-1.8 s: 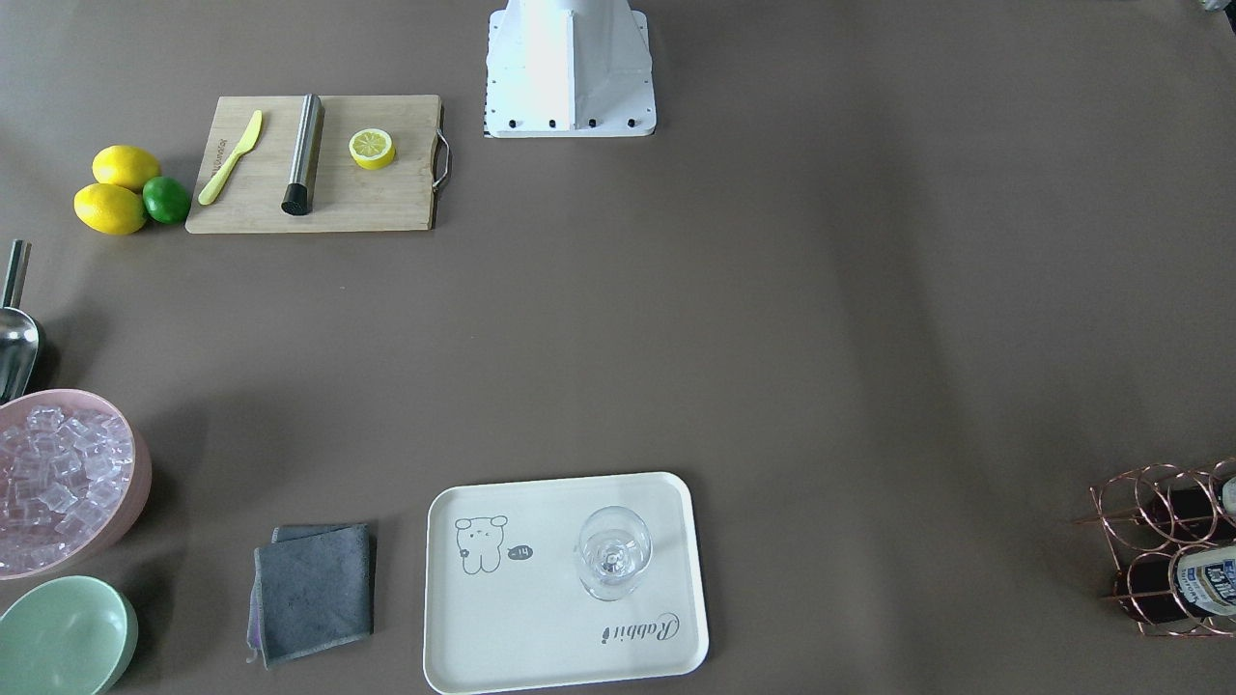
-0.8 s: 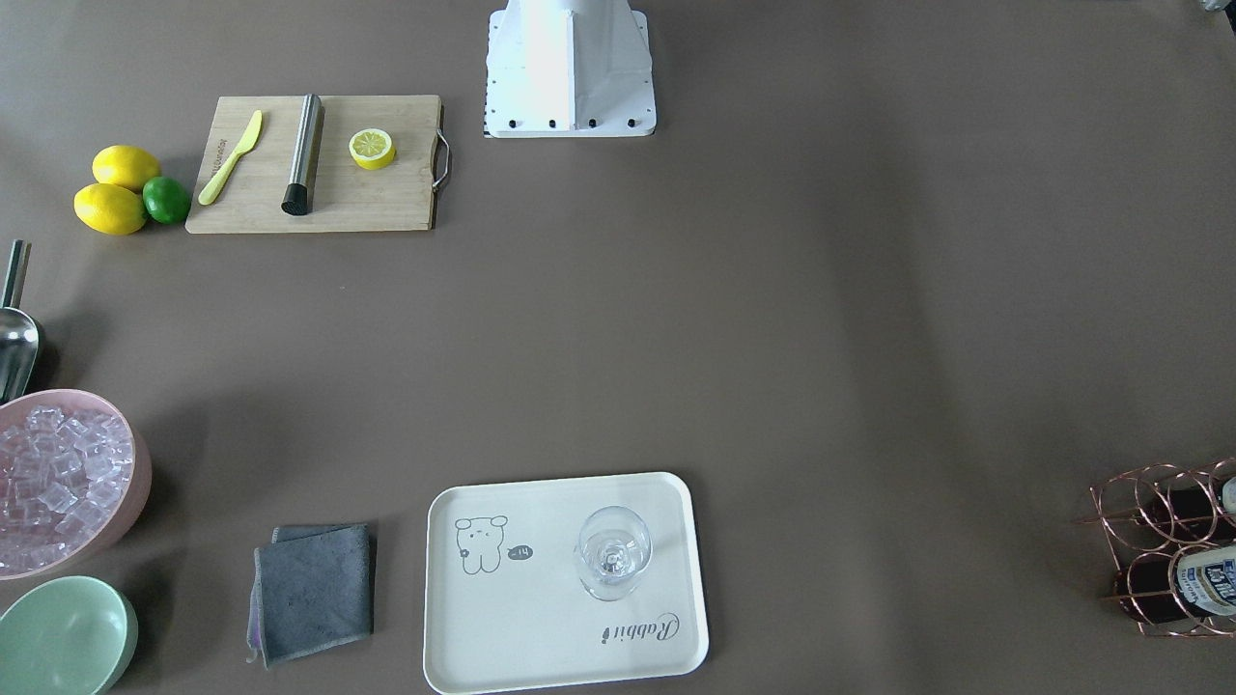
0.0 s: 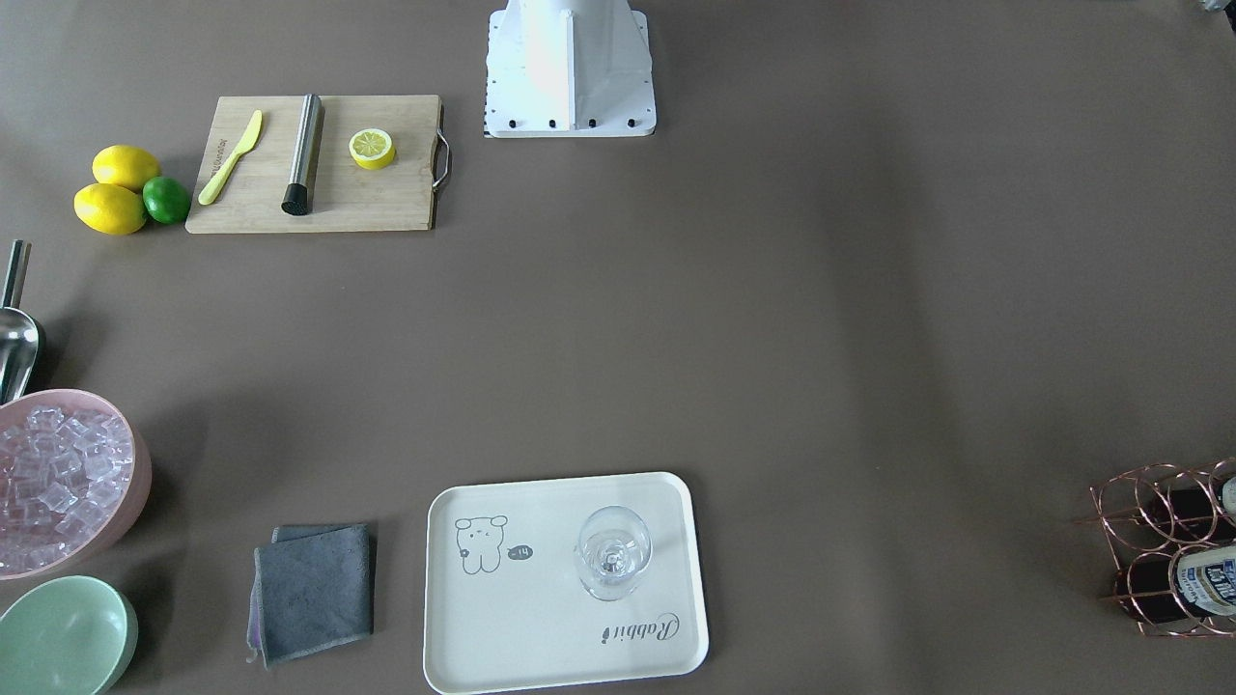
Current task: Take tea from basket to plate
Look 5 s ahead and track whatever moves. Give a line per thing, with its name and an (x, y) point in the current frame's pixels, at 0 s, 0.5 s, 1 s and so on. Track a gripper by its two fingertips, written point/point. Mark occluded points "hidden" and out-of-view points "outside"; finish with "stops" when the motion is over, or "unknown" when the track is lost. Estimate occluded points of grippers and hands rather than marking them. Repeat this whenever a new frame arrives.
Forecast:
robot's right gripper: outside outside outside outside outside (1, 341)/outside (84, 340)/(5, 374) (191, 334)/(120, 386) (292, 304)/(238, 378) (379, 276)/(339, 358) (394, 269)/(363, 351)

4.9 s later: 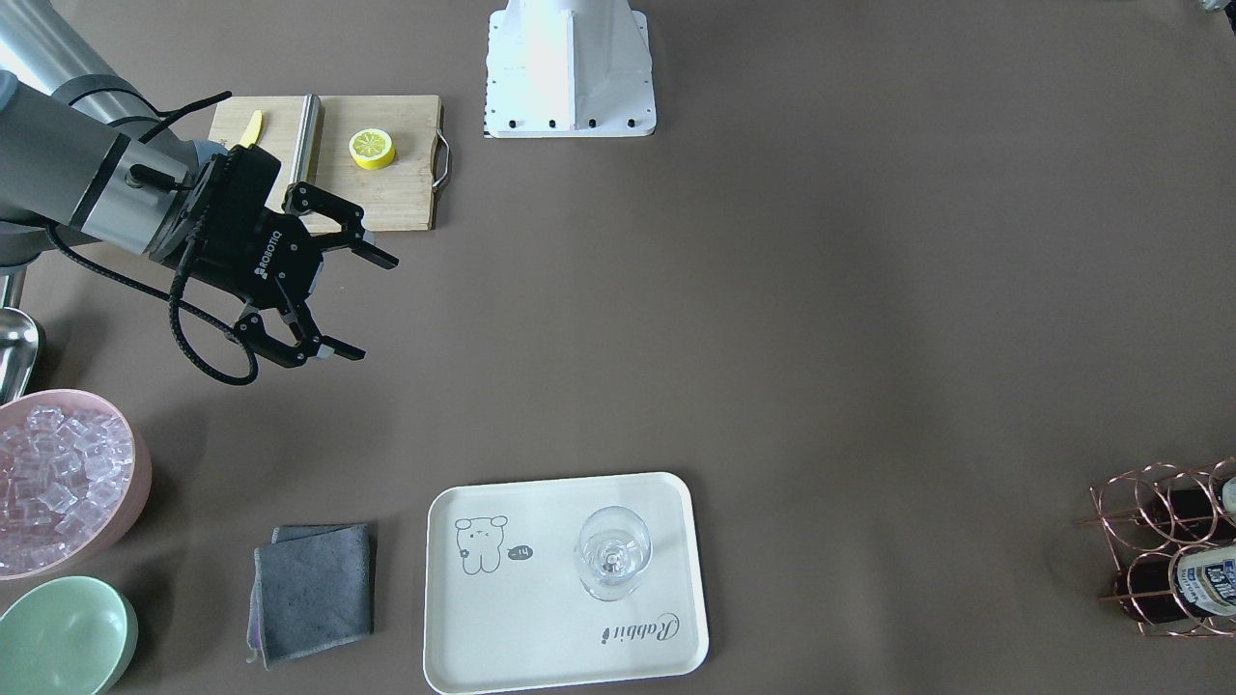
copper wire basket: (1201, 546) (1201, 539) (1190, 522) (1087, 420) (971, 332) (814, 293) (657, 254) (535, 226) (535, 236) (541, 241) (559, 235)
tea bottle with white cap: (1199, 581) (1199, 575) (1185, 559) (1048, 463) (905, 377) (744, 331) (584, 286) (459, 254) (458, 265) (465, 272) (486, 270)
tea bottle with white cap: (1221, 504) (1223, 498) (1213, 481) (1100, 378) (977, 288) (821, 255) (664, 221) (542, 197) (541, 206) (546, 210) (561, 203)
tea bottle with white cap: hidden hidden hidden hidden (1068, 370) (902, 331) (736, 293) (608, 264) (607, 273) (612, 275) (629, 266)
robot's left gripper: outside outside outside outside (1093, 256)/(1111, 275) (791, 183)/(799, 200) (562, 135)/(563, 149) (526, 132)/(526, 146) (540, 150)/(540, 165) (547, 158)/(547, 172) (553, 160)/(553, 175)
robot's right gripper: (395, 268)/(361, 351) (401, 264)/(373, 345) (401, 265)/(371, 345) (398, 262)/(367, 342) (376, 260)/(345, 338) (368, 260)/(336, 337) (364, 259)/(332, 336) (352, 258)/(318, 333) (358, 258)/(322, 334) (366, 254)/(331, 330) (384, 241)/(355, 315)

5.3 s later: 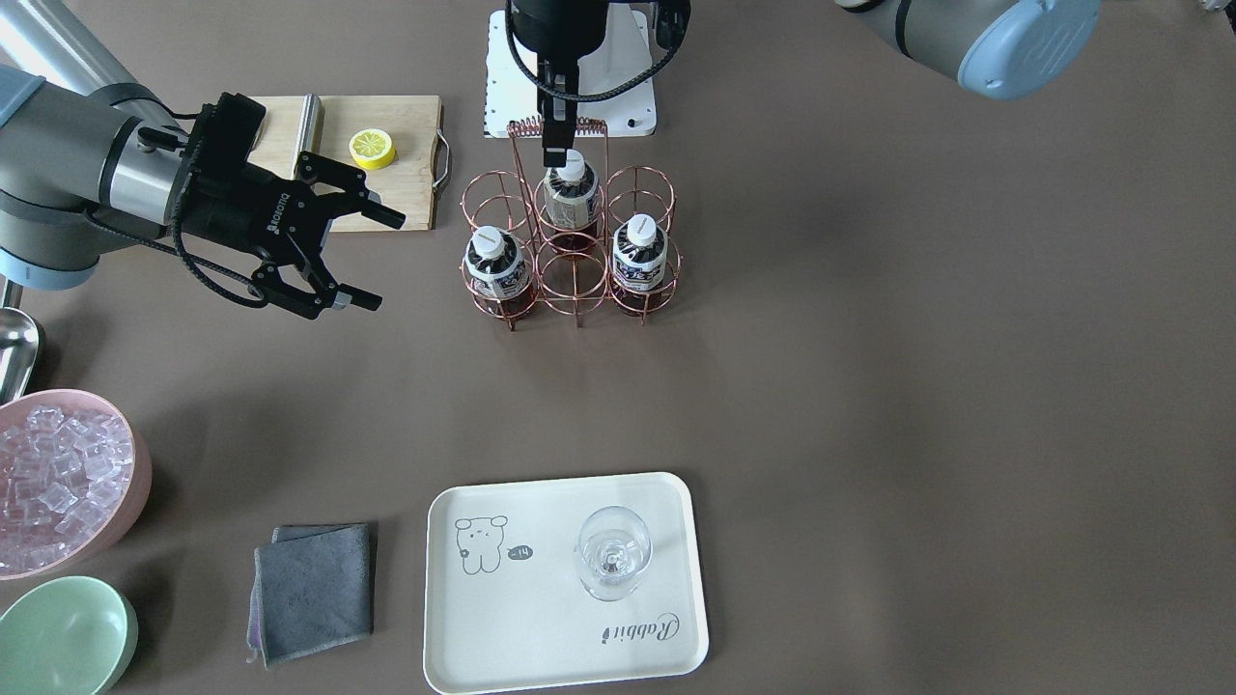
copper wire basket: (570, 232) (571, 232) (572, 232) (572, 232) (567, 234) (563, 236) (558, 240) (553, 245) (550, 246) (550, 244) (642, 277)
tea bottle with white cap: (498, 268) (499, 268) (500, 268) (500, 268) (495, 269) (490, 270) (485, 268) (480, 266) (443, 291) (363, 354) (363, 455)
tea bottle with white cap: (570, 199) (571, 199) (572, 199) (572, 199) (567, 200) (564, 201) (561, 206) (558, 210) (556, 212) (556, 209) (647, 241)
tea bottle with white cap: (639, 261) (640, 261) (641, 261) (641, 261) (636, 263) (631, 265) (627, 269) (624, 274) (622, 275) (623, 272) (718, 306)
robot's left gripper: (553, 157)/(553, 172) (555, 157)/(555, 171) (556, 155)/(557, 169) (556, 153)/(556, 168) (555, 153)/(555, 167) (555, 154)/(555, 168) (556, 154)/(556, 169) (555, 154)/(555, 168) (555, 152)/(555, 167) (577, 151)/(578, 165) (705, 192)/(708, 207)
robot's right gripper: (399, 231)/(374, 305) (454, 181)/(440, 258) (477, 176)/(466, 250) (500, 201)/(488, 273) (512, 212)/(501, 278) (513, 232)/(509, 258) (509, 229)/(504, 255) (489, 202)/(483, 231) (422, 183)/(408, 217) (299, 356)/(268, 396) (333, 561)/(295, 595)

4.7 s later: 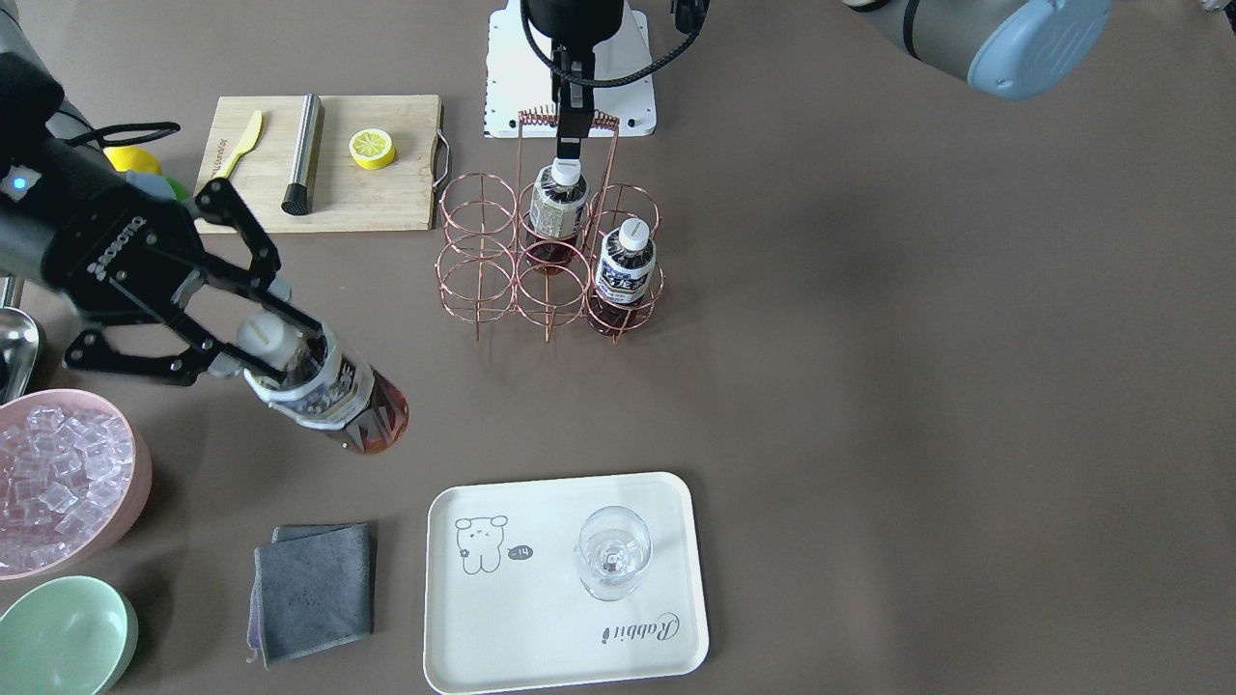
copper wire basket: (550, 243) (725, 307) (871, 367) (970, 419) (1068, 471) (1148, 494) (1177, 499) stops
tea bottle with white cap: (324, 384) (399, 520) (451, 600) (465, 589) (478, 577) stops
tea bottle with white cap: (556, 208) (730, 270) (877, 328) (981, 377) (1085, 427) (1171, 452) (1202, 457) stops
tea bottle with white cap: (624, 270) (804, 338) (956, 399) (1059, 450) (1163, 500) (1218, 528) (1230, 535) stops
robot's left gripper: (626, 165)/(627, 179) (797, 219)/(802, 235) (1034, 300)/(1045, 319) (1202, 391)/(1217, 413) outside outside outside outside outside outside outside
robot's right gripper: (286, 482)/(248, 521) (388, 600)/(351, 631) (454, 604)/(420, 629) (487, 578)/(456, 602) (500, 562)/(465, 591) (511, 513)/(429, 586) (407, 499)/(331, 595) (311, 440)/(239, 532) (230, 348)/(160, 424) (102, 274)/(32, 330) outside

